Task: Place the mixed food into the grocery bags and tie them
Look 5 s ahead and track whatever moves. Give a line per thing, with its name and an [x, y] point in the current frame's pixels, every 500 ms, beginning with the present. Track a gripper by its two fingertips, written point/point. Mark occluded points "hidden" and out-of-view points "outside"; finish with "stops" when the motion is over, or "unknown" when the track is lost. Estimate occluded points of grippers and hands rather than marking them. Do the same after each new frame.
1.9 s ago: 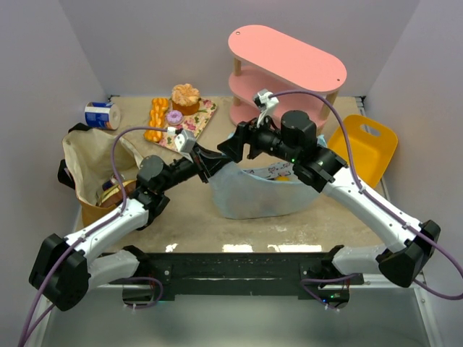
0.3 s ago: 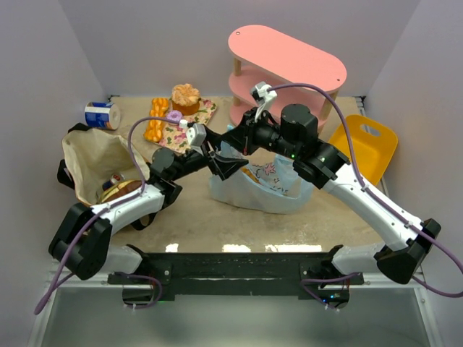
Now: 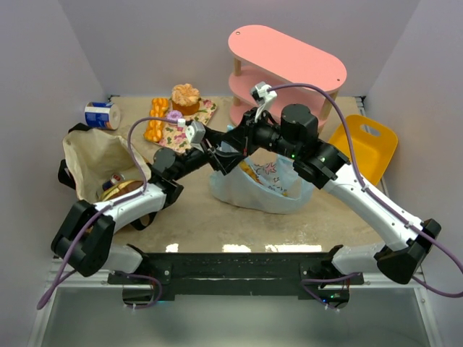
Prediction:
light blue plastic bag: [262, 178] [260, 179] [260, 179] [257, 179] [254, 179] [251, 177] [253, 175] [257, 177] stops
robot's left gripper: [236, 135]/[247, 153] [229, 133]/[242, 151] [244, 142]/[252, 156] [244, 150]/[244, 150] [244, 152]/[244, 152] [244, 153]/[244, 153] [241, 148]/[241, 148] [234, 153]/[234, 153] [245, 162]/[245, 162] [250, 167]/[253, 177] [253, 163]/[254, 180]
robot's right gripper: [222, 136]/[222, 136] [221, 137]/[222, 137] [221, 138]/[222, 138] [238, 144]/[261, 129] [248, 173]/[267, 152] [242, 177]/[254, 163] [265, 139]/[265, 139] [287, 138]/[287, 137] [244, 149]/[244, 149] [244, 141]/[244, 141] [241, 139]/[241, 139]

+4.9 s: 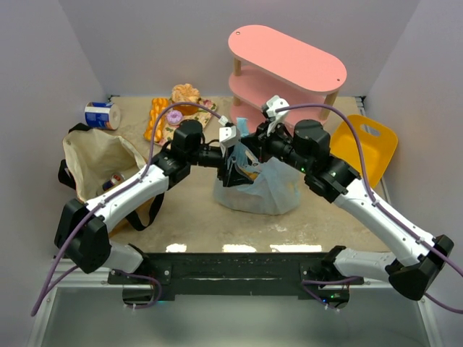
light blue plastic bag: [257, 179] [257, 179] [257, 180] [257, 181] [257, 184] [257, 188] stops
robot's left gripper: [252, 163]/[254, 181] [253, 159]/[256, 175] [255, 160]/[258, 175] [256, 166]/[256, 166] [256, 169]/[256, 169] [257, 178]/[257, 178] [257, 180]/[257, 180] [249, 161]/[253, 180] [251, 159]/[253, 182] [253, 162]/[254, 170] [255, 167]/[255, 168]
robot's right gripper: [242, 139]/[242, 139] [234, 144]/[234, 144] [232, 145]/[232, 145] [232, 144]/[234, 143] [234, 142]/[250, 132] [242, 136]/[258, 127] [235, 148]/[238, 146] [241, 146]/[242, 146] [242, 145]/[242, 145] [245, 147]/[245, 147] [251, 150]/[251, 150]

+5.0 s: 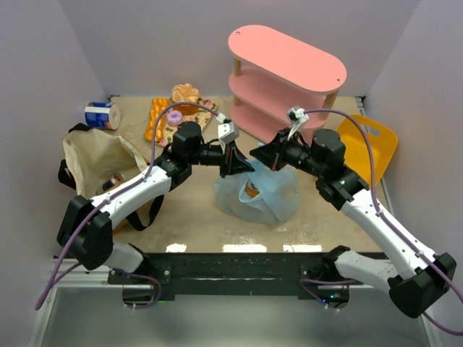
robot's left gripper: [255, 168]/[255, 168] [255, 169]/[255, 169] [254, 178]/[254, 179] [255, 174]/[255, 178] [257, 180]/[257, 180] [253, 181]/[253, 181] [251, 172]/[251, 172] stops
robot's right gripper: [251, 151]/[251, 151] [241, 177]/[241, 177] [242, 185]/[243, 185] [243, 190]/[243, 190] [241, 195]/[247, 187] [257, 169]/[272, 157] [266, 186]/[278, 177] [269, 179]/[281, 176] [269, 177]/[276, 176] [265, 182]/[274, 181] [263, 185]/[272, 184]

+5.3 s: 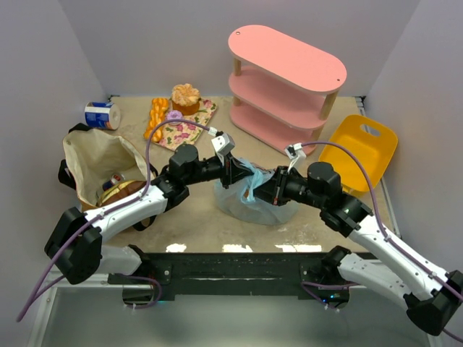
robot's left gripper: [253, 171]/[253, 171] [253, 171]/[253, 171] [256, 172]/[257, 177] [258, 174]/[261, 184] [258, 177]/[258, 177] [253, 189]/[253, 189] [248, 177]/[248, 177] stops
robot's right gripper: [252, 191]/[252, 191] [249, 191]/[249, 191] [255, 184]/[255, 184] [257, 185]/[257, 185] [253, 189]/[266, 187] [248, 179]/[260, 184] [251, 174]/[260, 186] [246, 178]/[254, 194] [250, 173]/[255, 191] [255, 169]/[260, 189] [250, 173]/[256, 193]

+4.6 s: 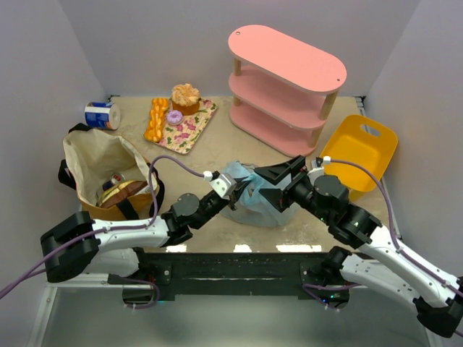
light blue plastic bag: [258, 195] [257, 195] [257, 195] [257, 194] [256, 194] [255, 193] [249, 189] [248, 188] [256, 195] stops
robot's left gripper: [251, 178]/[251, 178] [251, 177]/[251, 177] [251, 177]/[251, 177] [249, 177]/[249, 177] [249, 178]/[249, 178] [250, 181]/[250, 181] [242, 185]/[242, 185] [249, 172]/[249, 172] [246, 173]/[246, 173] [243, 174]/[243, 174] [246, 177]/[246, 177]
robot's right gripper: [255, 170]/[259, 189] [247, 173]/[254, 193] [240, 170]/[246, 190] [246, 169]/[248, 178] [244, 168]/[247, 179] [245, 165]/[247, 176] [240, 166]/[241, 167] [249, 155]/[250, 157] [250, 156]/[262, 169] [233, 168]/[245, 183] [237, 163]/[249, 176]

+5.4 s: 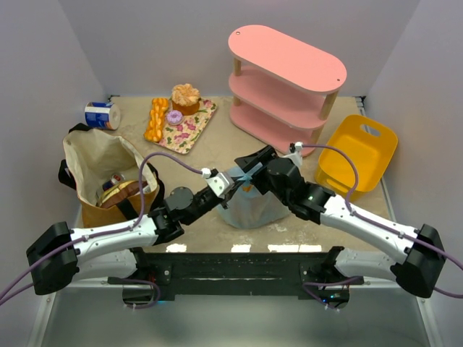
light blue plastic bag: [254, 195] [255, 192] [254, 192] [253, 192] [252, 193] [249, 193] [245, 192] [247, 192] [249, 191] [249, 194] [247, 195]
robot's left gripper: [245, 177]/[245, 177] [241, 174]/[241, 174] [243, 175]/[243, 175] [243, 174]/[243, 174] [244, 175]/[244, 175] [244, 174]/[244, 174] [238, 176]/[238, 176] [229, 174]/[229, 174] [229, 171]/[229, 171] [234, 173]/[234, 173] [236, 177]/[236, 177]
robot's right gripper: [237, 159]/[248, 173] [255, 170]/[262, 177] [246, 178]/[250, 179] [242, 178]/[248, 179] [244, 178]/[245, 179] [244, 168]/[244, 168] [232, 166]/[232, 166] [229, 169]/[240, 171] [235, 168]/[249, 172] [226, 163]/[241, 170] [221, 165]/[236, 172]

